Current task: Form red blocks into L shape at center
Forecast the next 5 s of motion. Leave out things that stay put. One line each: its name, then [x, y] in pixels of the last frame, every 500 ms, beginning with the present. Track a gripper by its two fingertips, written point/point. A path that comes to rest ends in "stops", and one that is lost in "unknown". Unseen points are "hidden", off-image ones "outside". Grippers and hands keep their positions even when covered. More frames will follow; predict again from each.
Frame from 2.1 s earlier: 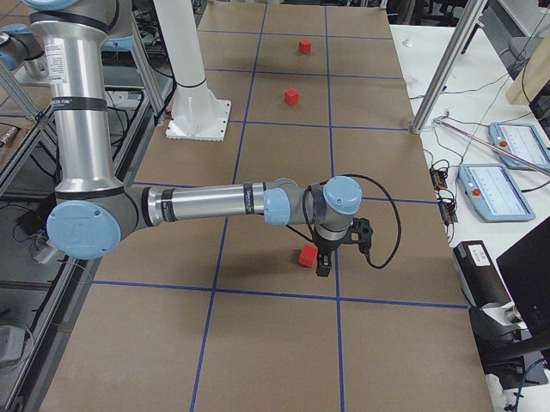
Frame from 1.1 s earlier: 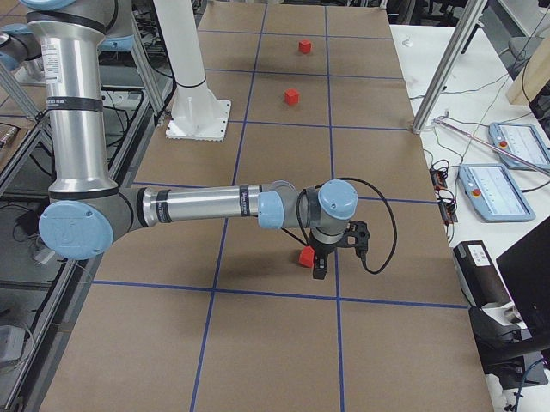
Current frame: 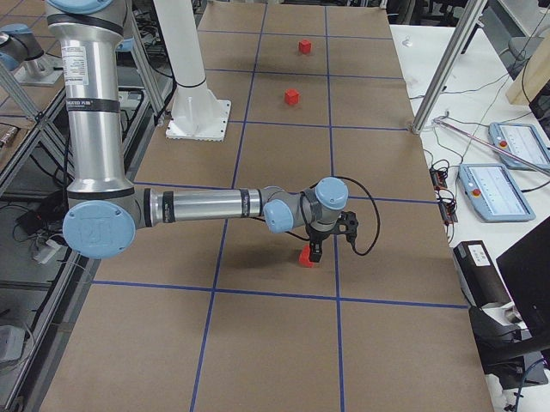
red block: [308, 256] [308, 256] [308, 254] [309, 251] [310, 248] [313, 215] [311, 167] [303, 131] [304, 122] stops
robot's right gripper: [312, 232]/[312, 257] [309, 236]/[309, 261] [308, 239]/[308, 263] [309, 241]/[308, 265] [308, 247]/[307, 266] [315, 215]/[315, 229] [316, 152]/[314, 164] [305, 122]/[303, 132] [306, 112]/[304, 121] stops

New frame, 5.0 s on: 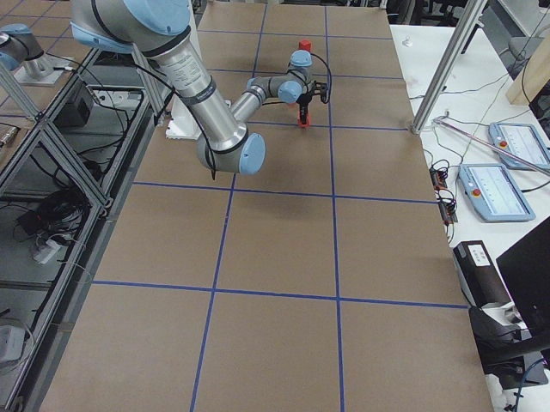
robot's left gripper: outside outside outside outside [308, 1]/[309, 5] [307, 27]/[312, 30] [289, 63]/[297, 70] [278, 76]/[286, 85] [280, 85]/[288, 95] [281, 88]/[289, 98] [284, 91]/[292, 101]
robot's right gripper: [305, 115]/[305, 123] [305, 118]/[304, 126] [304, 118]/[303, 127] [307, 111]/[306, 125] [312, 115]/[311, 131] [319, 151]/[318, 171] [324, 178]/[323, 199] [323, 184]/[322, 205] stops

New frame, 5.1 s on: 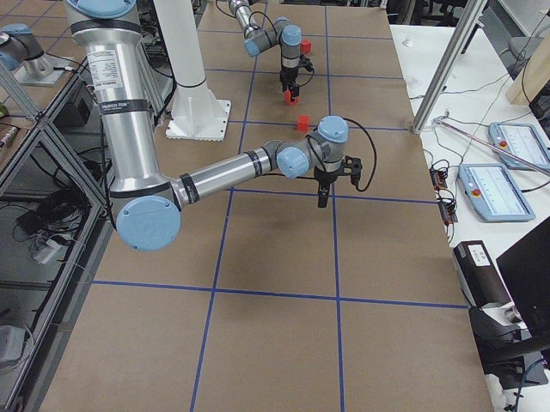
red block: [291, 97] [298, 94] [306, 96] [314, 104] [321, 115] [317, 123] [316, 123] stops
robot's left gripper: [285, 92]/[293, 101] [295, 92]/[299, 98] [308, 91]/[309, 97] [319, 100]/[317, 107] [324, 110]/[323, 118] [321, 116]/[319, 124] [318, 118]/[317, 126] stops

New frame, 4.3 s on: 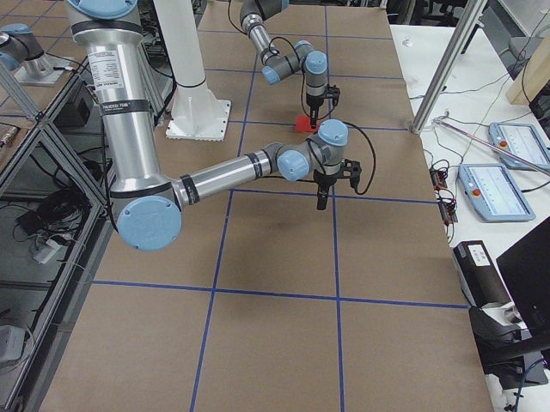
robot's left gripper: [315, 120]/[314, 128] [315, 120]/[314, 128] [315, 120]/[314, 128] [314, 120]/[313, 128] [318, 108]/[316, 121] [315, 69]/[314, 80] [314, 34]/[317, 44] [313, 28]/[320, 36] [309, 31]/[319, 36] [308, 33]/[318, 39] [303, 39]/[313, 45]

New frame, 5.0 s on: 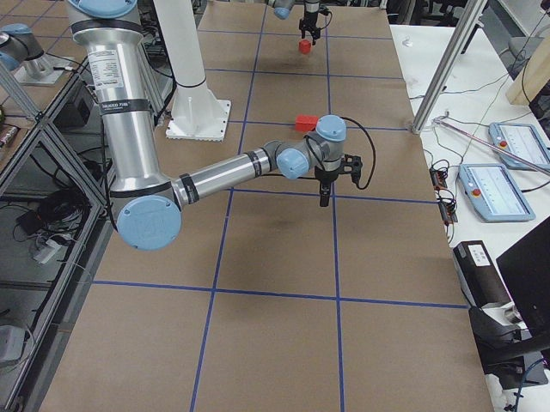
red block: [304, 46] [305, 46] [307, 46] [308, 63] [309, 84] [310, 101] [312, 107] [316, 111] stops
robot's left gripper: [304, 39]/[313, 45] [302, 41]/[310, 46] [306, 43]/[311, 47] [317, 42]/[324, 45] [312, 74]/[321, 76] [306, 98]/[317, 100] [307, 104]/[318, 106] [311, 109]/[322, 110] stops

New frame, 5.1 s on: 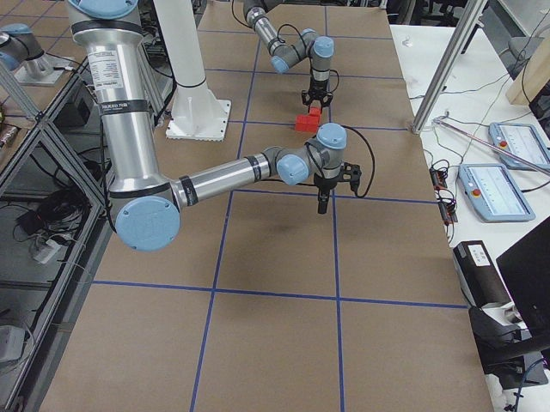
robot's left gripper: [310, 112]/[320, 113] [309, 112]/[320, 113] [308, 113]/[319, 114] [308, 113]/[319, 114] [308, 113]/[319, 114] [308, 113]/[319, 114] [304, 112]/[322, 114] [304, 110]/[323, 112] [302, 92]/[320, 95] [302, 58]/[317, 62] [309, 27]/[320, 33]
robot's right gripper: [323, 191]/[322, 212] [323, 192]/[321, 212] [323, 192]/[322, 212] [323, 192]/[321, 212] [323, 192]/[321, 212] [323, 192]/[321, 213] [323, 192]/[321, 213] [323, 192]/[321, 213] [323, 193]/[321, 213] [323, 194]/[322, 215] [327, 202]/[327, 225]

